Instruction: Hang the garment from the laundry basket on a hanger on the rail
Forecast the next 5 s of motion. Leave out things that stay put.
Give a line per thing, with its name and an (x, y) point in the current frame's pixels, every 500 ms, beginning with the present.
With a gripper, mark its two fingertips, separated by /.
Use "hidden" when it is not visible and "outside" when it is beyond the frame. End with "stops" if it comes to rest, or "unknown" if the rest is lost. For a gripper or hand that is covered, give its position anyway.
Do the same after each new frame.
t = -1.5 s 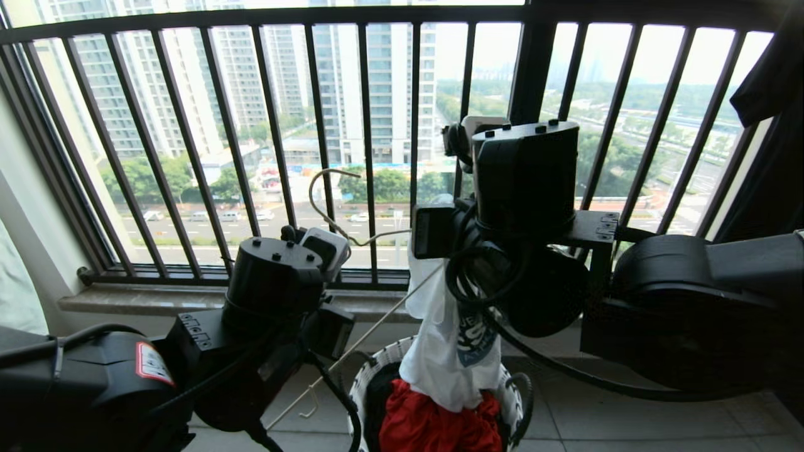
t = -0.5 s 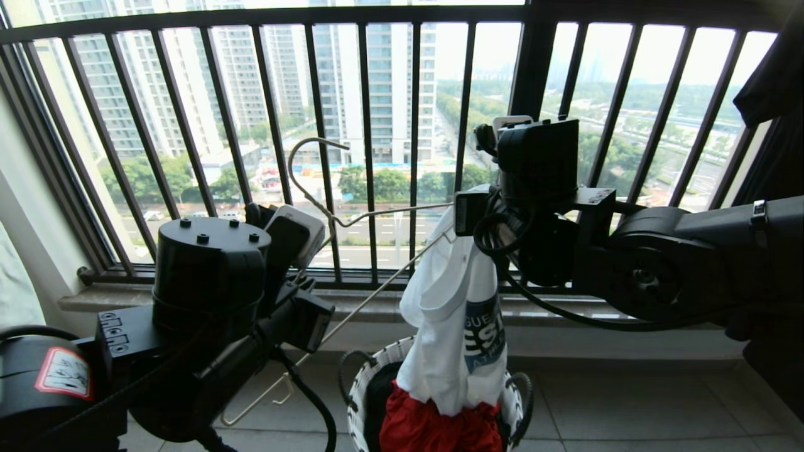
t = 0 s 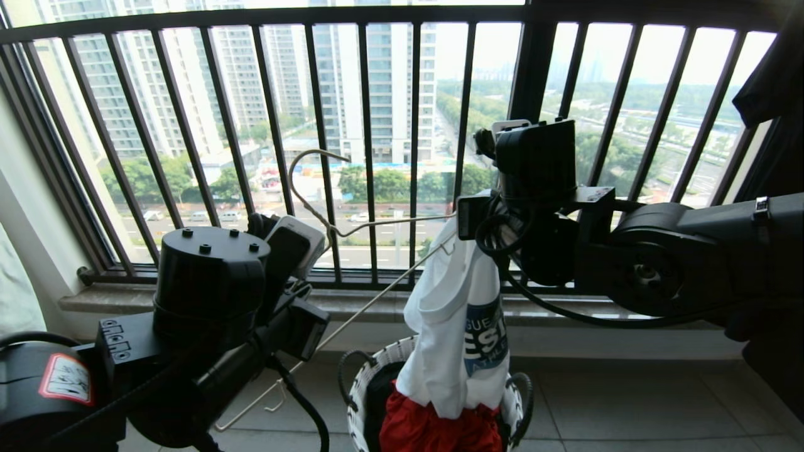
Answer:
beige wire hanger: (329, 265) (344, 280) (358, 295) (363, 301) (361, 301) (350, 281) (335, 255) (330, 243) (319, 234) (296, 264) (286, 279)
white printed T-shirt: (459, 313) (456, 315) (453, 317) (450, 314) (446, 307) (442, 296) (442, 287) (447, 286) (450, 299) (453, 300) (456, 300)
robot's left gripper: (303, 283)/(308, 285) (330, 315)/(335, 318) (343, 320)/(348, 324) (342, 307)/(347, 310) (352, 315)/(357, 318) (337, 301)/(342, 303) (314, 279)/(319, 281) (308, 270)/(313, 272) (296, 261)/(301, 263) (279, 278)/(285, 281) (269, 296)/(274, 300)
robot's right gripper: (485, 201)/(486, 201) (484, 200)/(485, 200) (473, 194)/(475, 194) (469, 196)/(470, 197) (444, 194)/(445, 195) (445, 172)/(445, 173) (463, 149)/(463, 150) (472, 149)/(473, 151) (470, 171)/(471, 172) (480, 167)/(481, 168) (491, 166)/(492, 166)

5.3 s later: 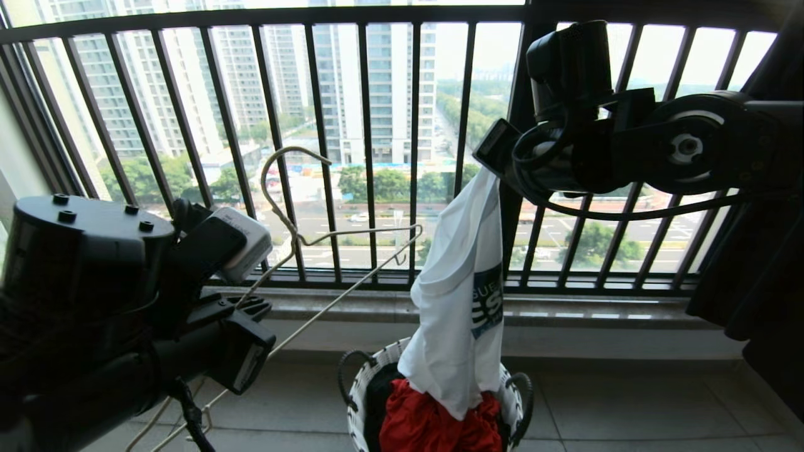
beige wire hanger: (284, 284) (301, 313) (323, 341) (366, 352) (356, 324) (345, 296) (329, 272) (334, 275) (348, 292) (340, 274) (340, 276)
robot's left gripper: (263, 299)/(268, 302) (276, 321)/(281, 325) (307, 351)/(311, 355) (353, 367)/(357, 372) (359, 375)/(364, 379) (337, 331)/(342, 335) (317, 301)/(323, 304) (320, 302)/(326, 306) (330, 313)/(336, 316) (322, 305)/(328, 309) (320, 303)/(326, 307)
robot's right gripper: (492, 166)/(493, 167) (498, 158)/(498, 159) (499, 153)/(500, 154) (497, 154)/(498, 155) (494, 158)/(495, 159) (492, 165)/(493, 166) (491, 168)/(492, 169) (477, 177)/(478, 178) (463, 185)/(464, 186) (478, 180)/(479, 180) (485, 176)/(486, 176)

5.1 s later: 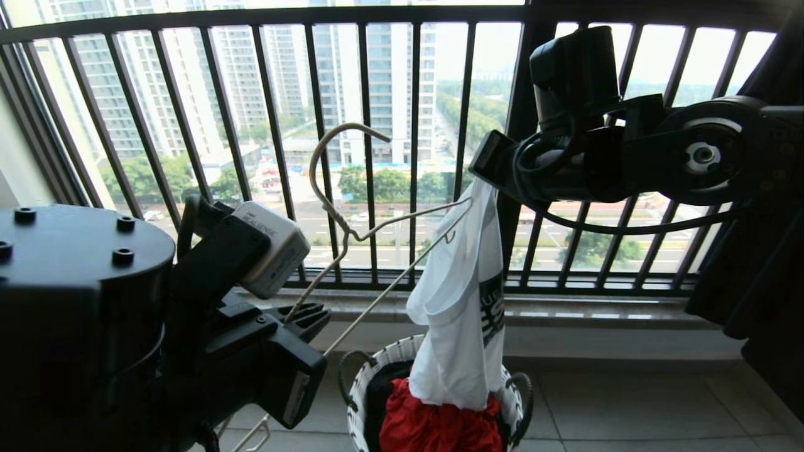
beige wire hanger: (340, 276) (353, 288) (361, 294) (365, 285) (368, 272) (370, 261) (366, 257) (362, 254) (359, 250) (364, 253) (375, 261)
white printed T-shirt: (459, 301) (454, 305) (450, 305) (451, 302) (453, 298) (454, 294) (450, 302) (446, 310) (441, 316) (429, 302) (429, 315)
robot's left gripper: (322, 305)/(328, 309) (332, 314)/(337, 318) (338, 322)/(344, 325) (323, 300)/(328, 302) (334, 287)/(339, 289) (329, 279)/(334, 281) (319, 268)/(324, 269) (321, 272)/(326, 273) (318, 271)/(324, 272) (327, 269)/(332, 270) (347, 281)/(352, 282)
robot's right gripper: (485, 176)/(486, 176) (469, 182)/(470, 183) (465, 183)/(466, 184) (476, 171)/(477, 172) (471, 171)/(472, 172) (479, 163)/(480, 163) (484, 161)/(485, 162) (460, 176)/(461, 176) (431, 208)/(433, 209) (418, 243)/(420, 243) (415, 231)/(417, 231)

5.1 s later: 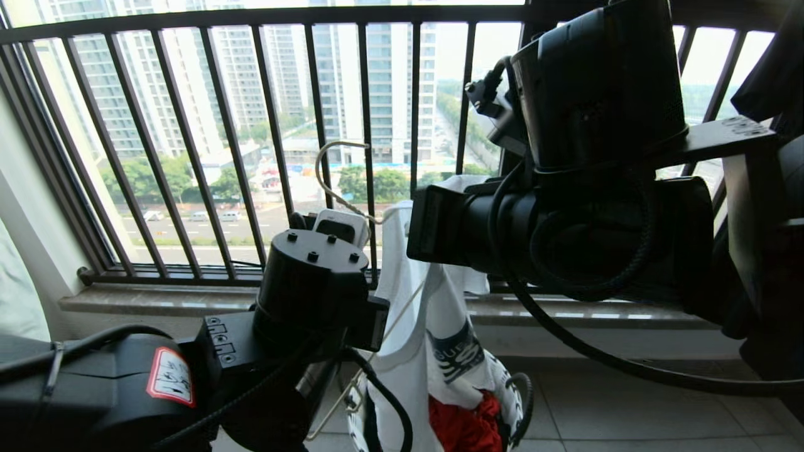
beige wire hanger: (377, 262) (378, 255) (380, 247) (380, 241) (375, 221) (374, 215) (374, 212) (372, 229) (363, 270) (349, 306) (341, 308)
white printed T-shirt: (430, 316) (428, 311) (426, 306) (424, 301) (415, 287) (410, 281) (409, 277) (411, 286) (410, 312) (407, 340) (402, 344)
robot's left gripper: (352, 280)/(358, 282) (370, 271)/(376, 272) (366, 258)/(371, 259) (364, 258)/(370, 259) (362, 239)/(368, 239) (358, 231)/(364, 232) (356, 228)/(362, 229) (357, 249)/(362, 251) (343, 286)/(347, 289) (338, 334)/(341, 338) (328, 335)/(332, 340)
robot's right gripper: (411, 230)/(412, 230) (386, 222)/(388, 222) (370, 220)/(371, 220) (365, 219)/(367, 219) (343, 221)/(392, 211) (353, 211)/(435, 198) (445, 187)/(455, 186) (522, 204)/(523, 203) (550, 197)/(551, 195) (485, 213)/(506, 166) (431, 277)/(451, 193)

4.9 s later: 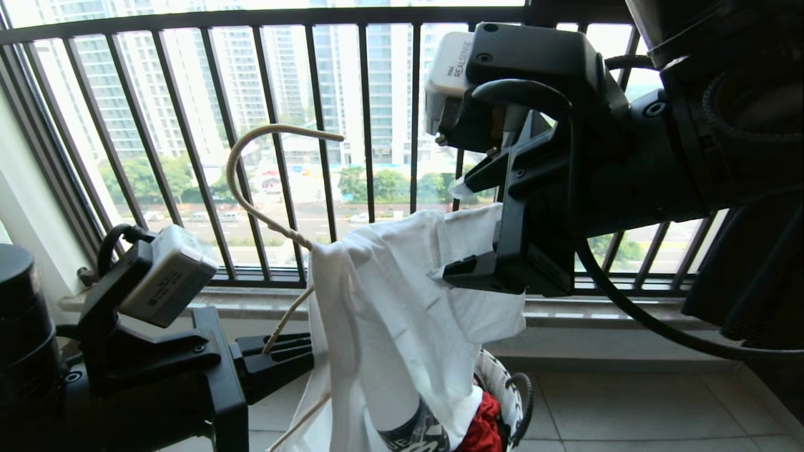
beige wire hanger: (342, 306) (339, 316) (336, 311) (337, 309) (356, 314) (374, 309) (404, 279) (460, 224) (487, 176) (484, 153) (487, 143)
white printed T-shirt: (402, 343) (402, 351) (397, 349) (394, 349) (410, 351) (431, 350) (460, 339) (495, 305) (510, 269) (510, 252) (514, 245)
robot's left gripper: (329, 335)/(332, 340) (323, 347)/(327, 353) (312, 343)/(315, 349) (306, 343)/(310, 350) (304, 338)/(307, 345) (297, 319)/(316, 359) (224, 230)/(266, 285) (157, 183)/(193, 219) (227, 246)/(229, 246) (323, 306)/(340, 307) (324, 293)/(369, 288)
robot's right gripper: (437, 270)/(457, 190) (410, 311)/(424, 205) (395, 318)/(411, 211) (391, 292)/(402, 232) (396, 268)/(398, 256) (403, 269)/(405, 259) (429, 266)/(430, 259) (483, 212)/(484, 206) (513, 171)/(515, 165) (512, 143)/(514, 138) (512, 136)/(514, 131)

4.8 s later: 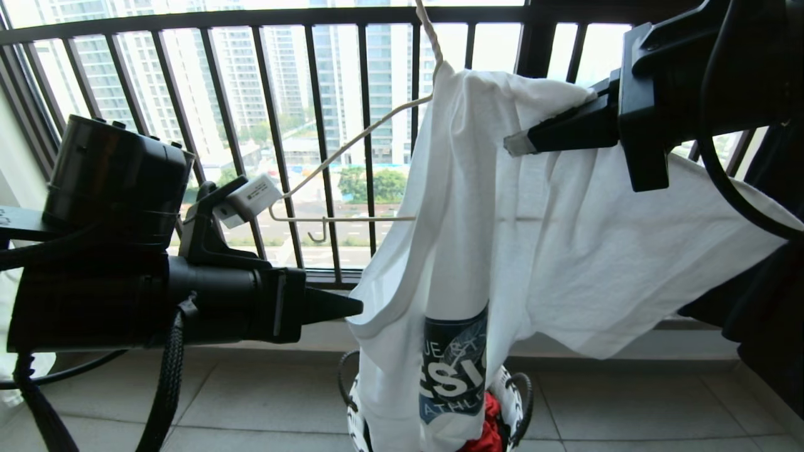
beige wire hanger: (485, 147) (489, 137) (493, 127) (510, 128) (529, 143) (521, 182) (496, 214) (439, 210) (423, 202) (415, 181) (430, 183)
white printed T-shirt: (513, 247) (516, 241) (519, 234) (525, 234) (528, 249) (518, 275) (499, 305) (447, 301) (423, 299) (409, 284) (421, 285)
robot's left gripper: (324, 302)/(360, 302) (319, 293)/(372, 287) (325, 294)/(355, 292) (309, 274)/(312, 274) (295, 262)/(297, 262) (287, 257)/(289, 256) (272, 226)/(274, 225) (265, 208)/(268, 207) (265, 173)/(268, 172) (260, 153)/(262, 153) (265, 136)/(268, 135)
robot's right gripper: (512, 138)/(514, 133) (512, 128)/(514, 122) (522, 118)/(524, 112) (546, 112)/(548, 107) (563, 119)/(565, 114) (566, 138)/(568, 133) (531, 182)/(532, 177) (454, 179)/(457, 175) (442, 181)/(445, 177) (438, 160)/(442, 158) (460, 162)/(464, 160)

